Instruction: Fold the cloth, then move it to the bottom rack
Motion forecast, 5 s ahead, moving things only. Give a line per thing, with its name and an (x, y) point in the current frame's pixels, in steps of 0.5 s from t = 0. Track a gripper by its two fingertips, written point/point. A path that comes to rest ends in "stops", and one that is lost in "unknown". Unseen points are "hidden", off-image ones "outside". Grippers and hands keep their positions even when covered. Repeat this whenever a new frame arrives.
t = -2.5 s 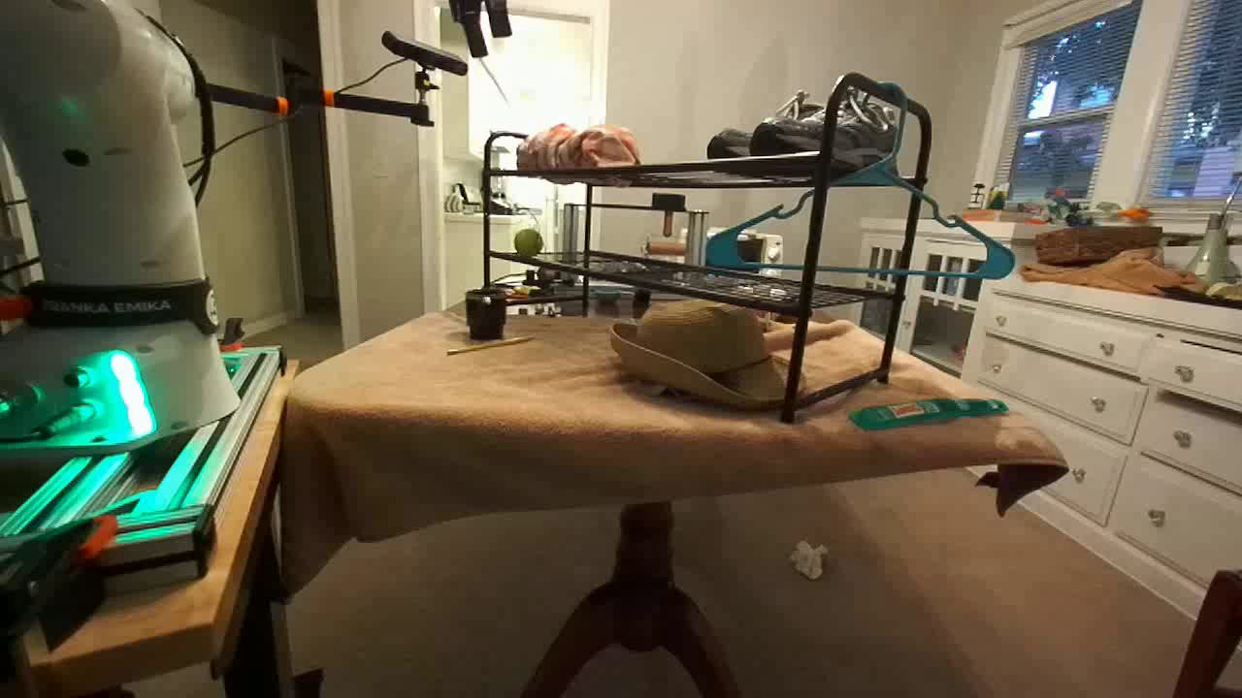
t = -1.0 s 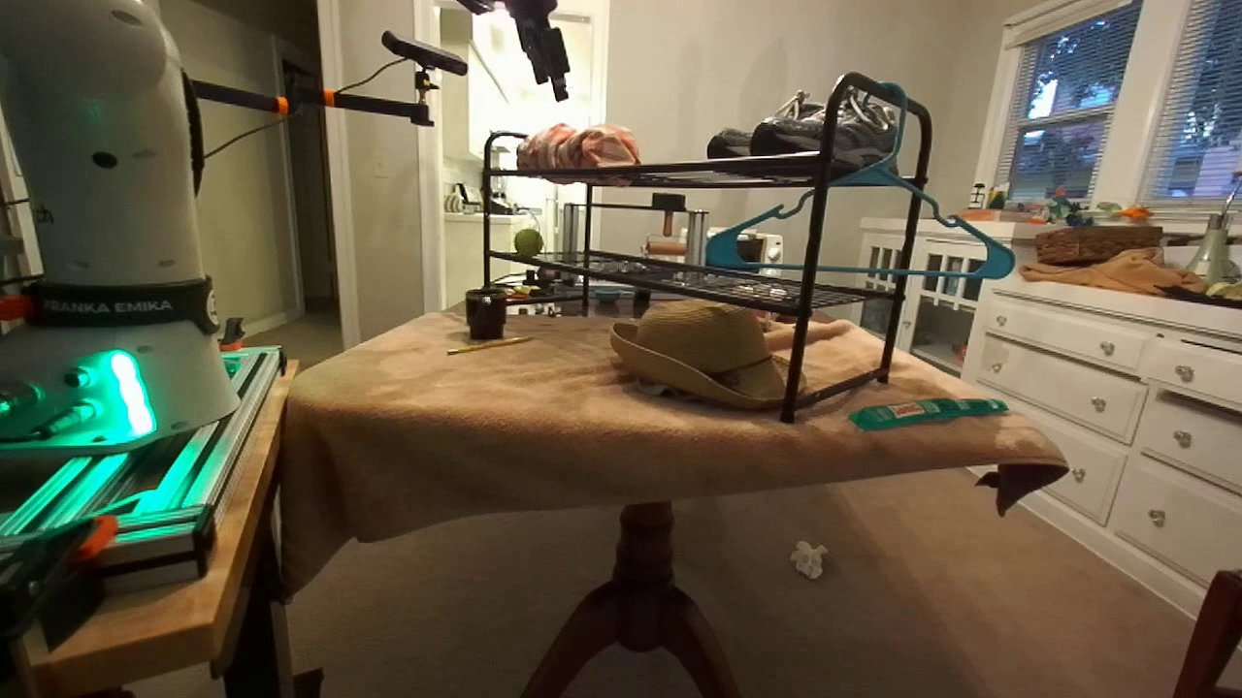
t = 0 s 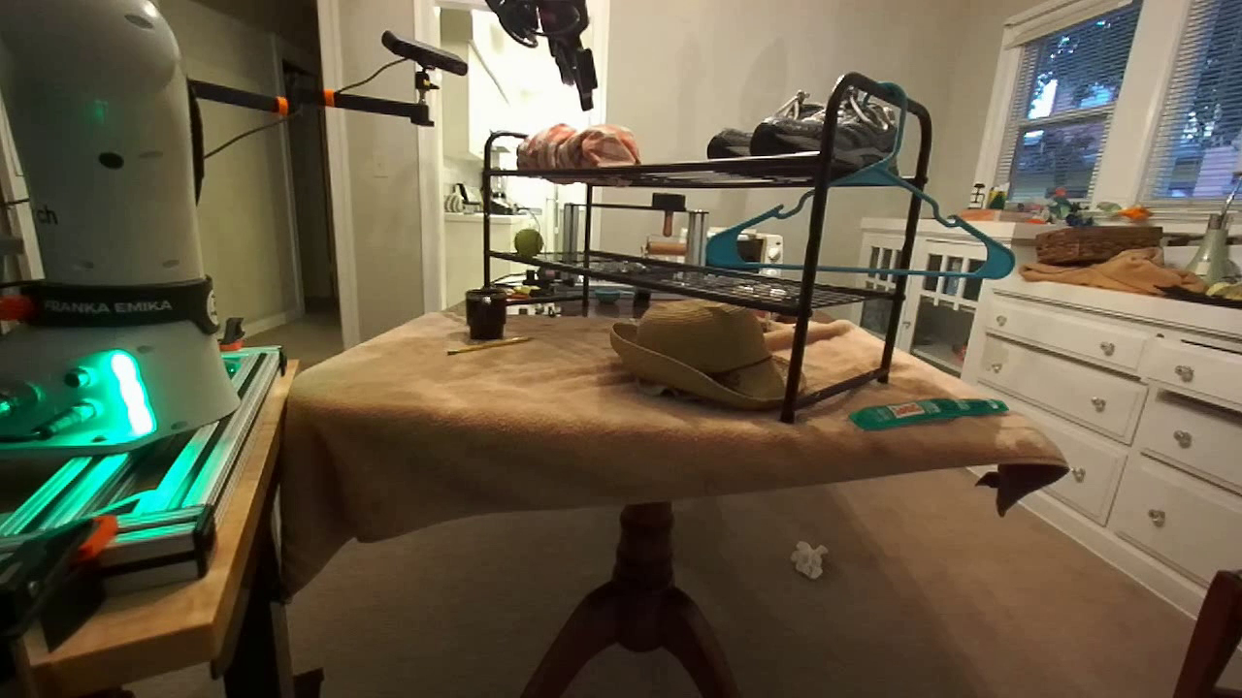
pink striped cloth: (578, 147) (578, 147) (578, 147) (580, 149) (588, 147) (600, 145) (624, 138) (618, 130) (604, 133) (597, 139) (597, 146)
gripper: (587, 110)/(569, 88) (601, 137)/(584, 110) (612, 159)/(593, 132) (603, 166)/(592, 149) (618, 148)/(616, 144) (643, 133)/(641, 129) (667, 117)/(665, 112) (630, 92)/(627, 88) (566, 96)/(562, 93) (532, 141)/(527, 138) (537, 162)/(532, 159)

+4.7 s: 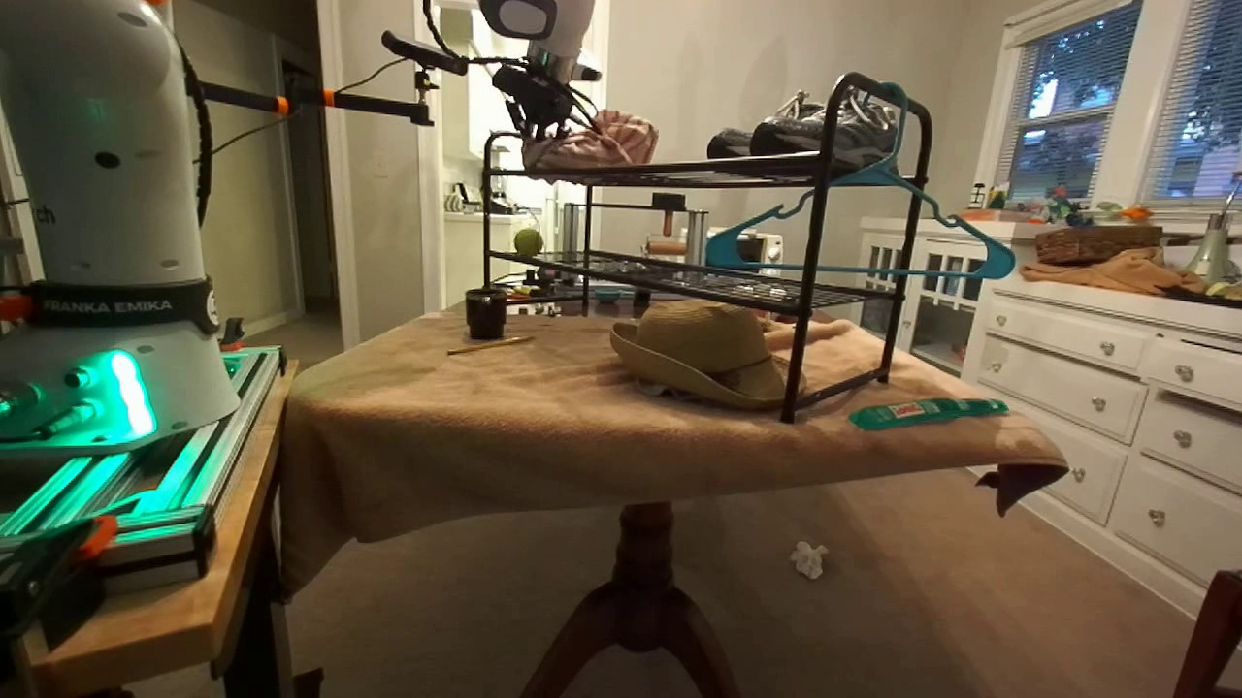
pink striped cloth: (596, 142) (598, 147) (599, 147) (597, 147) (596, 147) (596, 147) (596, 147) (596, 148) (596, 149) (596, 143) (567, 105)
gripper: (532, 156)/(527, 154) (539, 162)/(534, 159) (563, 140)/(540, 125) (612, 95)/(580, 76) (620, 120)/(595, 110) (592, 127)/(574, 118) (589, 139)/(578, 125) (581, 169)/(572, 151) (580, 170)/(575, 159) (583, 155)/(581, 149) (562, 82)/(560, 73)

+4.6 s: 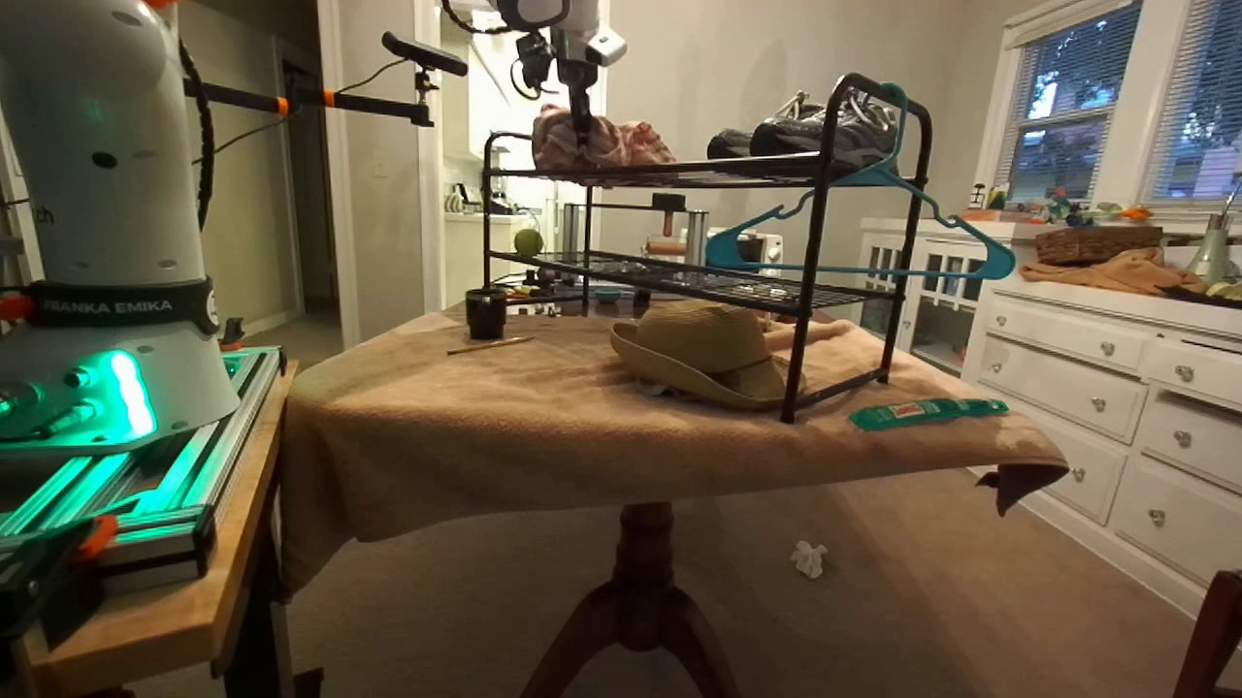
pink striped cloth: (596, 142) (560, 96) (534, 103) (510, 123) (525, 158) (542, 194) (559, 216) (563, 227) (561, 238) (567, 232) (572, 227)
gripper: (583, 146)/(581, 139) (553, 67)/(551, 57) (519, 46)/(516, 35) (502, 95)/(497, 84) (496, 145)/(493, 133) (507, 181)/(509, 169) (544, 179)/(547, 166) (542, 191)/(544, 178) (540, 210)/(540, 199) (547, 203)/(543, 195) (558, 204)/(552, 198)

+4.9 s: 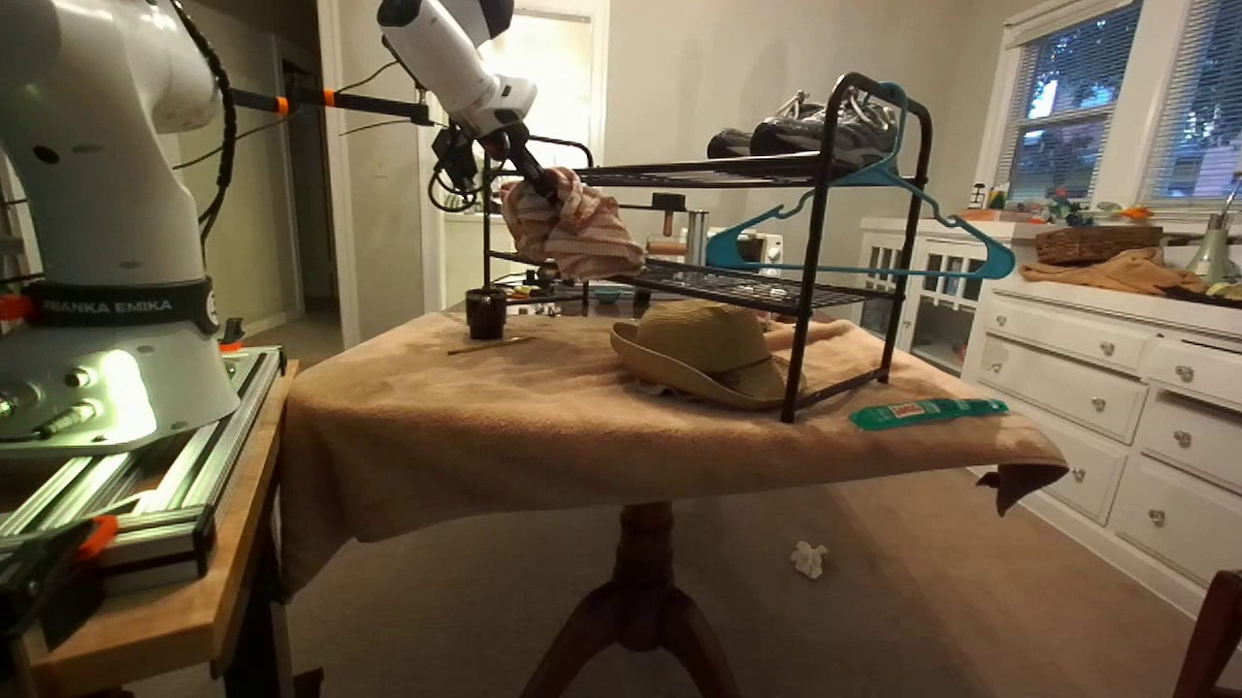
gripper: (556, 203)/(551, 196) (555, 208)/(548, 204) (565, 213)/(557, 210) (587, 208)/(578, 206) (586, 214)/(563, 209) (583, 225)/(557, 215) (580, 210)/(551, 197) (572, 179)/(540, 166) (562, 124)/(533, 112) (553, 52)/(535, 50) (555, 35)/(536, 39)

